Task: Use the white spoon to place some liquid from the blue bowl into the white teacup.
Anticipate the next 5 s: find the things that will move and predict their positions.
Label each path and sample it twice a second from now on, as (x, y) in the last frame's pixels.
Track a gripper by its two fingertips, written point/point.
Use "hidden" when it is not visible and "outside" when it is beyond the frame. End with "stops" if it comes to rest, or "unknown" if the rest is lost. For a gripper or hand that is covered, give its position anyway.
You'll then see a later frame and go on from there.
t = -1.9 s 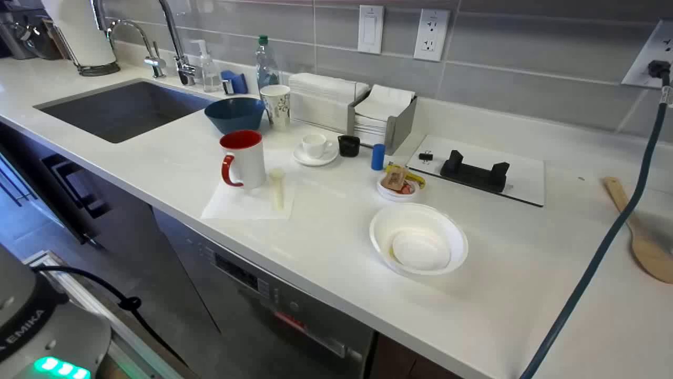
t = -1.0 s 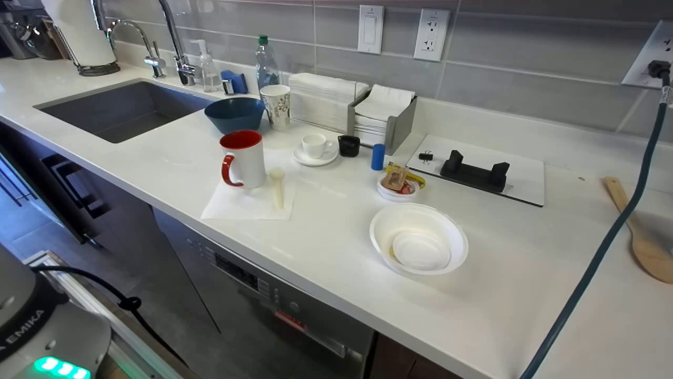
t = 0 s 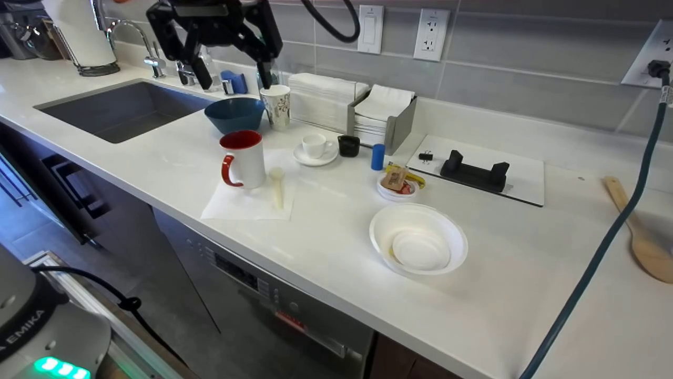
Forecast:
gripper: (269, 85)/(214, 86) (271, 96)/(215, 97) (289, 124)/(237, 127) (300, 143)/(253, 147) (293, 158)/(249, 160) (291, 158)/(247, 162) (292, 169)/(249, 173) (294, 176)/(253, 179) (289, 181)/(251, 185) (286, 185)/(261, 188) (283, 186)/(268, 188)

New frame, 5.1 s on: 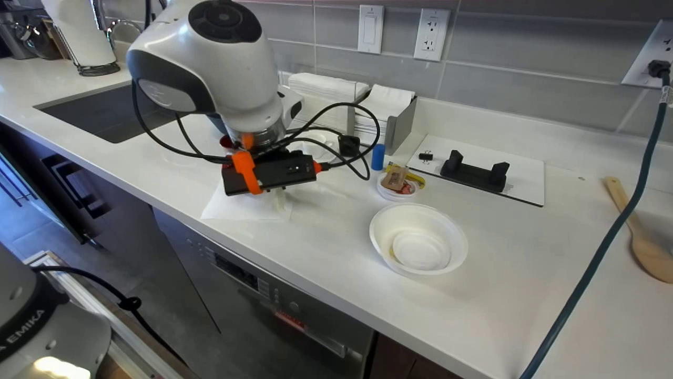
white plastic spoon: (278, 186) hidden hidden hidden hidden hidden (308, 166) (300, 118) (260, 88) (242, 83) (234, 83)
gripper: (283, 186)/(269, 188) (283, 184)/(271, 186) (280, 186)/(271, 188) (285, 188)/(271, 191) (281, 187)/(276, 188) (290, 190)/(285, 191) (309, 179)/(303, 180) (309, 120)/(303, 121) (259, 81)/(254, 83) (250, 82)/(245, 83) (237, 78)/(232, 79)

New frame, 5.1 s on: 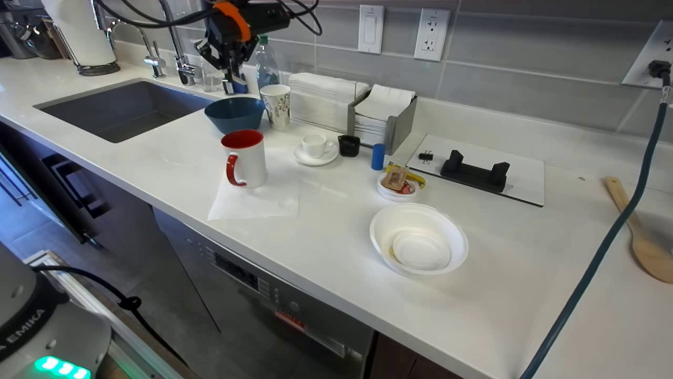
white plastic spoon: (233, 83) (233, 95) (243, 103) (246, 107) (251, 110) stops
gripper: (236, 79)/(231, 80) (242, 94)/(238, 96) (252, 99)/(249, 101) (254, 101)/(251, 103) (257, 105)/(254, 107) (257, 106)/(254, 108) (256, 108)/(253, 110) (255, 112)/(253, 114) stops

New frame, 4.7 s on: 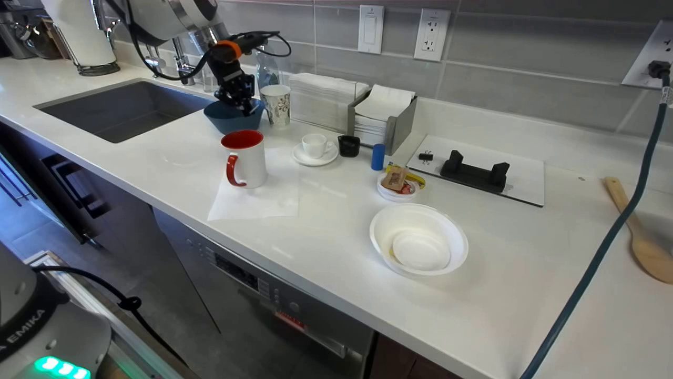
white plastic spoon: (250, 112) (248, 112) (247, 112) (245, 113) (244, 114) (244, 114) (244, 114) (242, 113) (243, 108) (242, 101) (238, 93)
gripper: (252, 113)/(249, 115) (250, 112)/(247, 115) (250, 114)/(247, 116) (247, 115)/(244, 117) (248, 116)/(245, 118) (250, 115)/(247, 117) (252, 115)/(249, 117) (250, 114)/(247, 116) (251, 110)/(248, 111) (252, 101)/(249, 103) (246, 94)/(243, 95)

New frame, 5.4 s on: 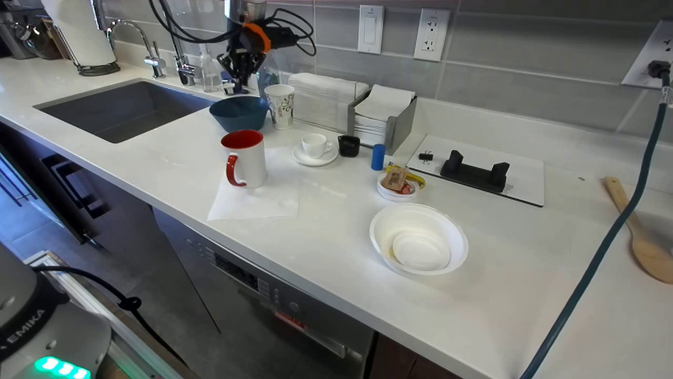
white plastic spoon: (234, 88) (239, 88) (251, 93) (272, 110) (288, 125) (293, 127) (297, 131) (303, 135) (309, 140) (315, 142) (317, 140)
gripper: (244, 88)/(240, 89) (247, 89)/(242, 90) (257, 94)/(252, 95) (275, 111)/(270, 112) (293, 127)/(288, 128) (298, 127)/(292, 128) (299, 131)/(294, 132) (306, 137)/(300, 138) (314, 142)/(308, 143) (321, 143)/(315, 143) (322, 140)/(316, 141)

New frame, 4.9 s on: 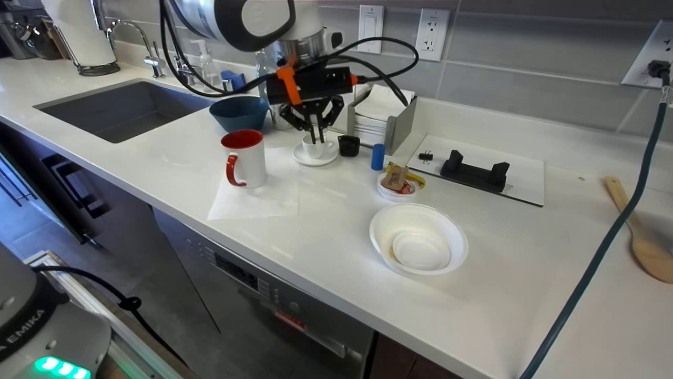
white plastic spoon: (317, 140) (317, 138) (317, 137) (318, 136) (318, 134) (318, 132) (318, 130) stops
gripper: (322, 140)/(316, 141) (321, 137)/(316, 138) (322, 136)/(317, 138) (322, 135)/(317, 136) (320, 131)/(315, 133) (322, 127)/(318, 129) (320, 124)/(316, 127) (322, 118)/(318, 122) stops

